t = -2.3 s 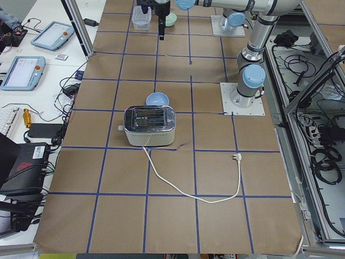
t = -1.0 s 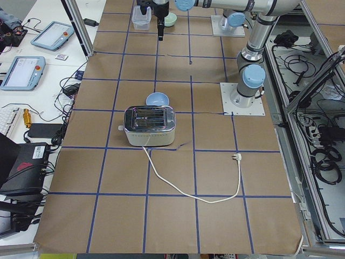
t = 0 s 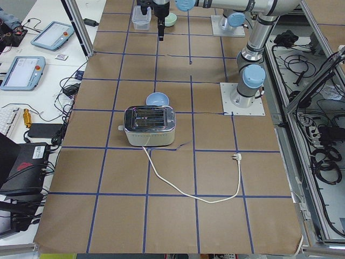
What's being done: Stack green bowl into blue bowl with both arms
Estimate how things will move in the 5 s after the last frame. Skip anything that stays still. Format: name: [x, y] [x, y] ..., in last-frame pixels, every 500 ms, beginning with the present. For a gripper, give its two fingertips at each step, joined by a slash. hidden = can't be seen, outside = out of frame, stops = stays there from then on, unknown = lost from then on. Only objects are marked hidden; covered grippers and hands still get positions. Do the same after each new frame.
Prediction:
blue bowl: [157, 101] [157, 101] [157, 101] [157, 101] [157, 101] [157, 101] [157, 101] [157, 101] [156, 99] [154, 93] [154, 80]
right gripper: [161, 41]/[161, 39] [161, 41]/[161, 39] [161, 41]/[161, 39] [161, 54]/[161, 52] [161, 68]/[160, 65] [161, 82]/[160, 78] [160, 87]/[159, 84] [159, 93]/[158, 90] [158, 93]/[157, 90] [156, 85]/[156, 83] [156, 72]/[156, 71]

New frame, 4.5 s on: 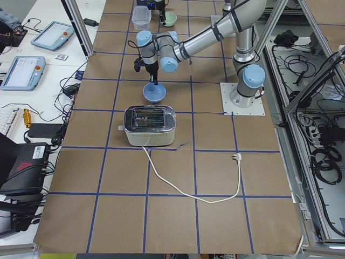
blue bowl: [154, 93] [154, 79] [155, 65] [155, 53] stops
green bowl: [169, 19] [170, 17] [171, 15] [172, 13] hidden hidden hidden hidden [150, 37] [152, 43] [153, 49]
right gripper: [156, 85]/[156, 83] [156, 72]/[156, 70] [156, 58]/[156, 57] [156, 46]/[156, 45] [154, 47]/[154, 45] [152, 47]/[152, 45] [153, 46]/[153, 44] [157, 43]/[157, 41] [161, 40]/[161, 38] stops
left gripper: [164, 24]/[163, 25] [166, 22]/[164, 23] [167, 19]/[166, 20] [167, 17]/[166, 18] [162, 18]/[161, 19] [157, 19]/[156, 20] [154, 23]/[153, 25] [152, 32]/[151, 33] [150, 41]/[149, 42] [150, 46]/[149, 47] [150, 49]/[149, 50]

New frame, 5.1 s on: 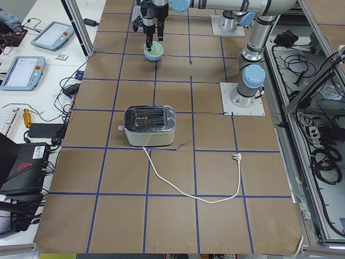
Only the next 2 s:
left gripper: [150, 50]/[149, 51] [148, 41]/[146, 42] [146, 23]/[144, 24] [145, 17]/[143, 18] [145, 17]/[144, 18]

